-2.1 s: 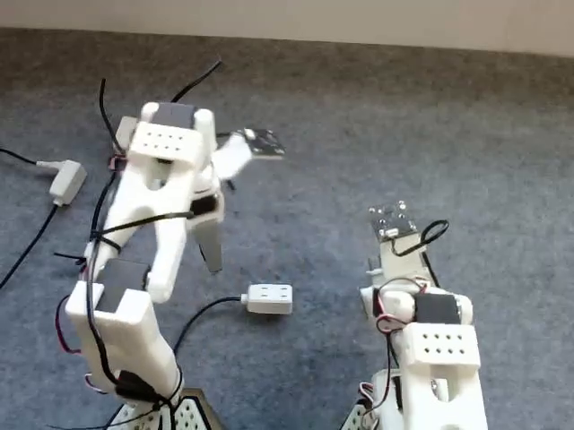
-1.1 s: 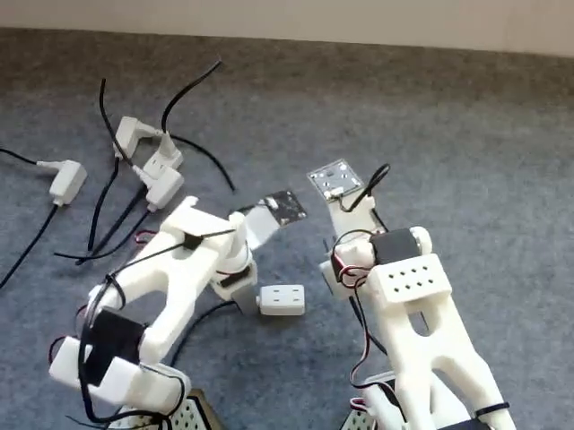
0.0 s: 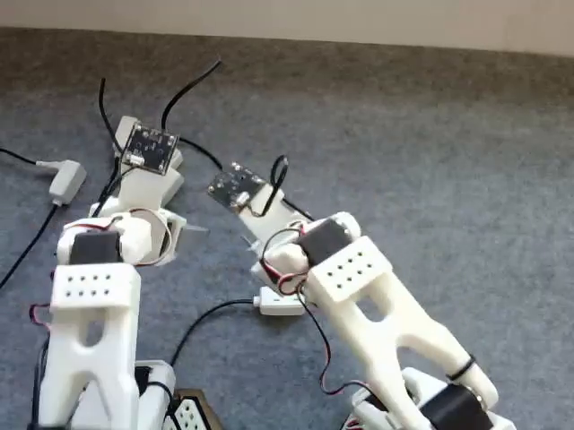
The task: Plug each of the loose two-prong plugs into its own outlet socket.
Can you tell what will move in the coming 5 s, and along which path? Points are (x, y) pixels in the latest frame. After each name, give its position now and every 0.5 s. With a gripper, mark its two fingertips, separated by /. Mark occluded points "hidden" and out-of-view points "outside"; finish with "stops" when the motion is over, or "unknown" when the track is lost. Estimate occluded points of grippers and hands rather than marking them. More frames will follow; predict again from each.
left gripper: (208, 230)/(154, 226) (199, 219)/(126, 212) (215, 238)/(139, 229) (234, 254)/(162, 236) (223, 246)/(153, 234) (213, 237)/(144, 232) (206, 232)/(139, 231) (206, 231)/(139, 231) (206, 230)/(139, 231) (203, 230)/(136, 231) (198, 229)/(132, 231)
right gripper: (272, 265)/(262, 276) (250, 257)/(240, 268) (252, 271)/(242, 281) (246, 283)/(237, 294) (252, 306)/(245, 318) (259, 329)/(253, 341) (283, 362)/(282, 374) (294, 369)/(291, 382) (301, 371)/(297, 386) (290, 365)/(286, 380) (272, 355)/(267, 369)

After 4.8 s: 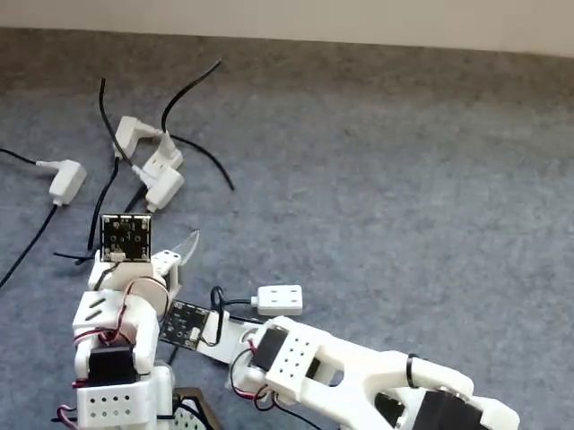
left gripper: (198, 229)/(132, 231) (199, 230)/(132, 231) (199, 230)/(132, 231) (199, 230)/(133, 231) (219, 247)/(144, 235) (239, 262)/(156, 239) (253, 269)/(170, 246) (238, 256)/(156, 240) (224, 243)/(143, 235) (215, 236)/(135, 231) (215, 236)/(135, 231)
right gripper: (275, 357)/(270, 371) (268, 353)/(263, 367) (261, 350)/(256, 364) (254, 347)/(249, 360) (258, 326)/(252, 339) (262, 305)/(254, 316) (264, 288)/(255, 299) (269, 305)/(263, 318) (274, 323)/(271, 336) (274, 331)/(272, 344) (267, 322)/(265, 336)

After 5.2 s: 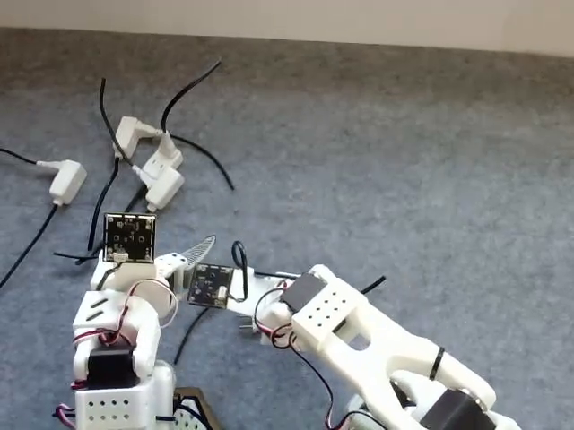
white two-prong plug with black cord: (264, 325) (264, 325) (263, 325) hidden hidden hidden hidden (296, 271) (293, 268) hidden hidden
left gripper: (215, 236)/(135, 231) (208, 234)/(130, 231) (207, 233)/(129, 231) (211, 231)/(129, 231) (244, 259)/(153, 237) (248, 258)/(159, 239) (237, 251)/(151, 235) stops
right gripper: (265, 319)/(262, 332) (266, 319)/(264, 332) (265, 319)/(263, 332) (272, 300)/(265, 313) (257, 292)/(248, 304) (257, 277)/(248, 289) (277, 265)/(269, 277) (288, 265)/(293, 274) (286, 265)/(299, 271) (279, 266)/(292, 269) (273, 271)/(286, 272)

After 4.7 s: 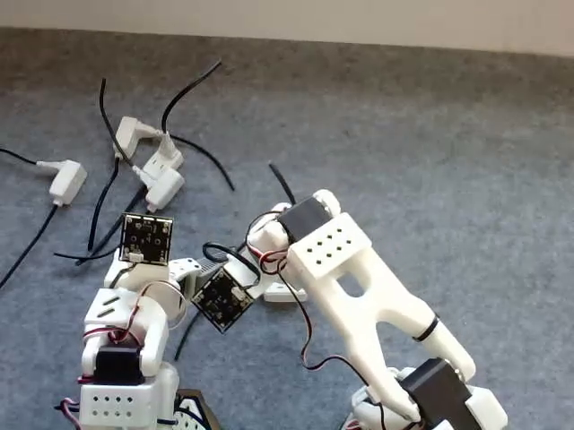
white socket block with black cord: (284, 287) (283, 290) (282, 290) (282, 291) (282, 284) (281, 273) stops
left gripper: (239, 250)/(151, 234) (239, 250)/(151, 234) (239, 249)/(151, 234) (238, 249)/(150, 234) (238, 250)/(151, 234) (237, 253)/(152, 235) (232, 259)/(148, 236) (252, 268)/(220, 247) (281, 291)/(273, 260) (285, 293)/(278, 263) (291, 287)/(283, 263)
right gripper: (275, 268)/(289, 269) (271, 273)/(284, 274) (270, 274)/(284, 275) (271, 273)/(284, 276) (274, 259)/(285, 271) (319, 230)/(315, 249) (424, 208)/(391, 214) (416, 290)/(397, 291) (415, 302)/(400, 304) (407, 298)/(396, 300) (403, 294)/(392, 297)

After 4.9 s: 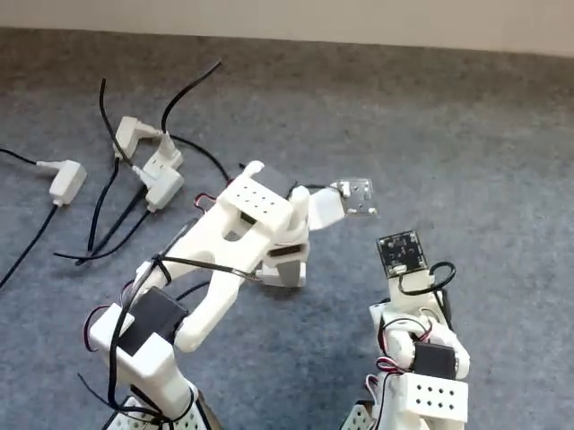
white socket block with black cord: (283, 273) (283, 274) hidden hidden hidden (212, 176) stops
left gripper: (291, 287)/(283, 262) (291, 289)/(284, 265) (262, 254)/(251, 233) (213, 195)/(197, 178) (202, 175)/(180, 158) (242, 185)/(194, 161) (226, 197)/(188, 178) (197, 208)/(176, 200) (186, 227)/(172, 223) (180, 248)/(171, 245) (178, 268)/(170, 266)
right gripper: (403, 294)/(392, 297) (403, 294)/(392, 297) (401, 294)/(390, 297) (397, 295)/(386, 297) (396, 295)/(386, 297) (396, 295)/(386, 297) (397, 292)/(387, 295) (399, 289)/(388, 292) (398, 281)/(387, 284) (396, 272)/(386, 275) (395, 279)/(385, 281)

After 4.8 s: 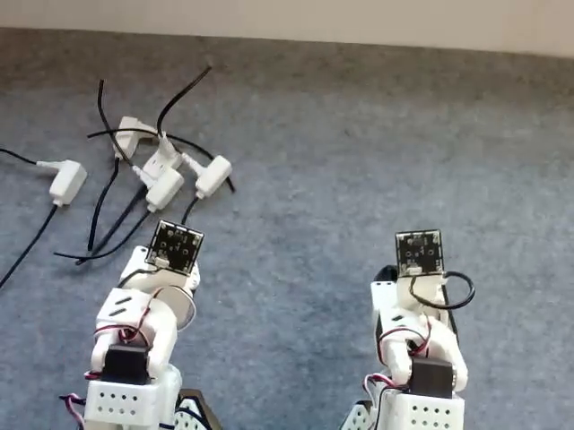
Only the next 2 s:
left gripper: (178, 253)/(170, 250) (178, 292)/(170, 289) (177, 300)/(169, 297) stops
right gripper: (396, 266)/(387, 269) (393, 297)/(382, 299) stops

